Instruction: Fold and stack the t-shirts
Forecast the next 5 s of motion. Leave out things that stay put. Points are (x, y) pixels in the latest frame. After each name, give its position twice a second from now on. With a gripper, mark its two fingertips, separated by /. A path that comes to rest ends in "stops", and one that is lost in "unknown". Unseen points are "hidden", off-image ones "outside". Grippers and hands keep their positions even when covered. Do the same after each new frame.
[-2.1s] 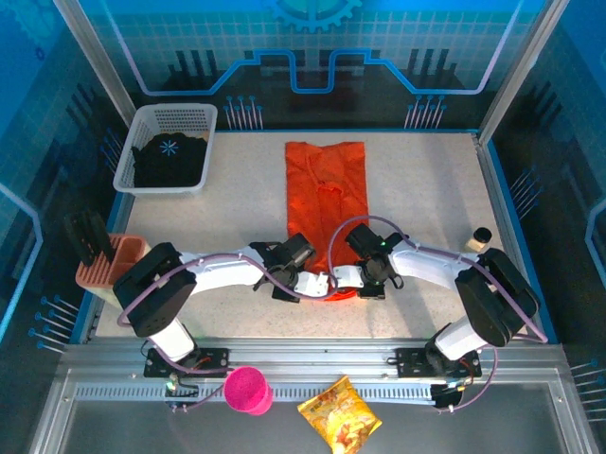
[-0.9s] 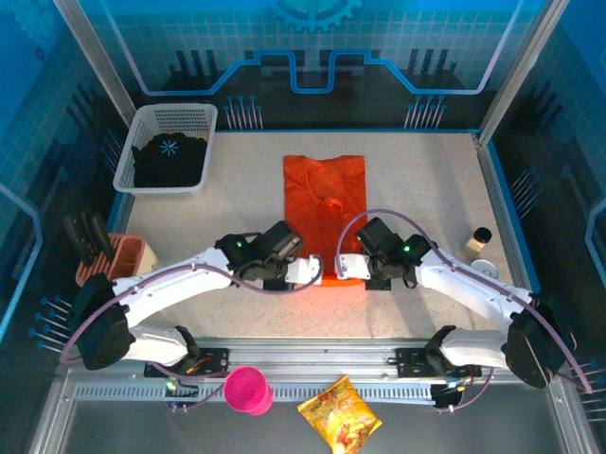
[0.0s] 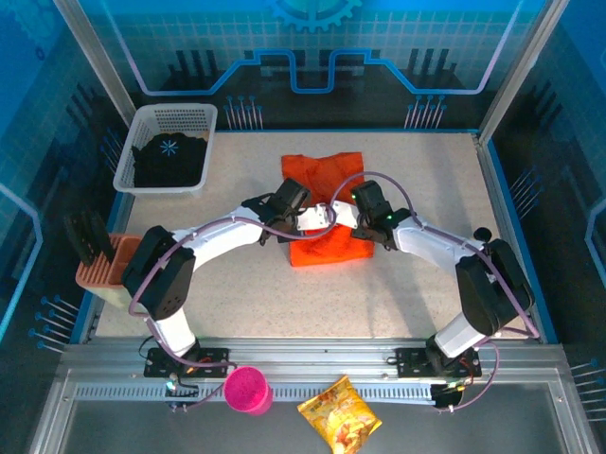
robot's left gripper: (297, 222)/(297, 222) (294, 215)/(294, 215) (294, 205)/(296, 216) (283, 169)/(302, 192) (265, 167)/(293, 188) (290, 217)/(299, 252) (298, 247)/(298, 278) (304, 244)/(304, 272) (302, 243)/(301, 267) (302, 246)/(301, 266) (303, 251)/(303, 251)
robot's right gripper: (357, 216)/(358, 216) (356, 210)/(356, 210) (355, 213)/(360, 205) (358, 200)/(374, 180) (374, 193)/(398, 168) (366, 251)/(366, 222) (361, 261)/(358, 236) (363, 258)/(360, 237) (363, 253)/(361, 239) (363, 253)/(362, 242) (362, 248)/(362, 247)

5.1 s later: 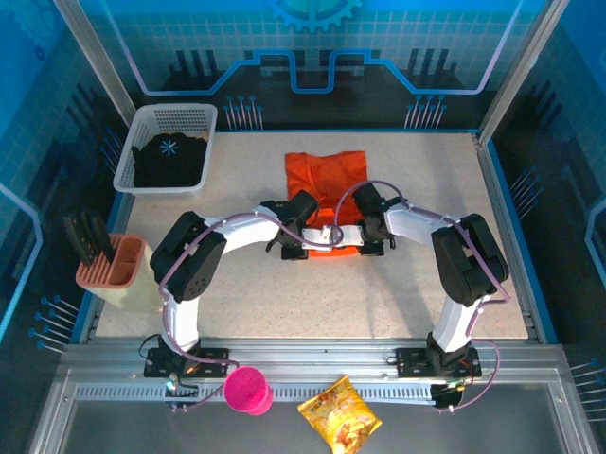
orange t-shirt: (329, 204) (319, 224) (322, 238) (325, 234) (326, 225) (325, 209) (322, 210) (324, 221) (327, 240) (329, 249) (328, 243)
robot's left gripper: (302, 251)/(302, 251) (296, 267)/(296, 267) (292, 281)/(292, 282) (297, 240)/(297, 241) (296, 215)/(296, 216) (293, 200)/(293, 201) (289, 200)/(289, 200) (290, 251)/(290, 251) (289, 246)/(290, 246) (293, 218)/(293, 218) (300, 213)/(300, 213)
robot's right gripper: (362, 248)/(362, 247) (358, 263)/(358, 262) (364, 279)/(364, 279) (363, 238)/(363, 237) (357, 211)/(357, 211) (353, 196)/(353, 195) (354, 198)/(354, 197) (357, 251)/(357, 251) (364, 253)/(364, 252) (361, 226)/(361, 225) (360, 225)/(360, 224)

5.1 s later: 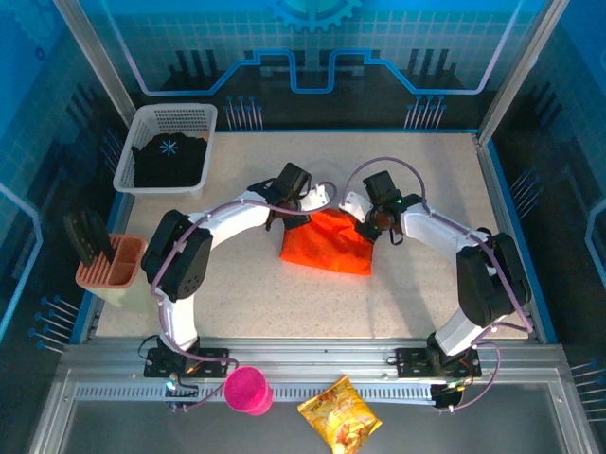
orange t-shirt: (328, 242) (331, 240) (334, 240) (333, 235) (333, 235) (333, 236) (333, 232) (333, 232) (333, 232) (330, 221) (323, 200)
robot's left gripper: (302, 211)/(302, 212) (304, 213)/(304, 213) (301, 195)/(310, 218) (271, 160)/(294, 184) (298, 179)/(299, 179) (309, 209)/(309, 209) (290, 191)/(296, 192) (278, 191)/(301, 194) (285, 225)/(305, 227) (287, 224)/(304, 227) (276, 205)/(292, 208)
robot's right gripper: (361, 225)/(361, 225) (362, 228)/(362, 228) (363, 230)/(374, 218) (369, 201)/(385, 191) (368, 209)/(369, 209) (368, 222)/(368, 222) (373, 211)/(373, 211) (368, 240)/(375, 242) (365, 251)/(377, 255) (368, 250)/(369, 250) (350, 217)/(350, 217)

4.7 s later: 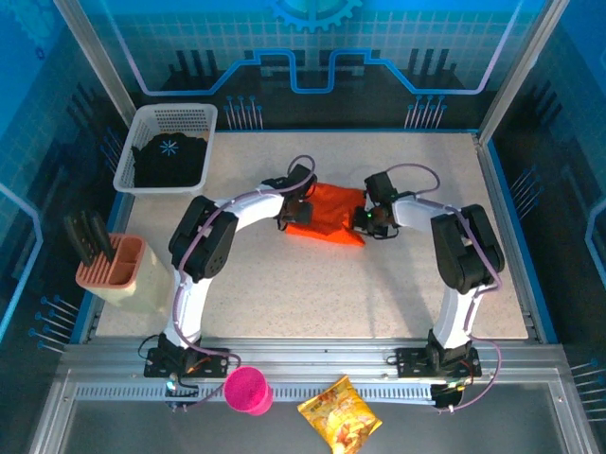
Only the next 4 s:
orange t-shirt: (328, 213) (319, 191) (318, 170) (319, 164) stops
robot's left gripper: (285, 214)/(302, 217) (273, 195)/(290, 197) (275, 170)/(291, 174) (274, 165)/(291, 170) (266, 143)/(294, 152) (221, 133)/(259, 137) (188, 217)/(223, 215) (190, 213)/(223, 211) (197, 209)/(229, 209)
robot's right gripper: (356, 230)/(356, 230) (353, 204)/(353, 205) (351, 184)/(352, 184) (354, 171)/(354, 172) (352, 159)/(366, 163) (369, 153)/(401, 155) (388, 219)/(420, 216) (393, 224)/(423, 219) (389, 209)/(420, 204)

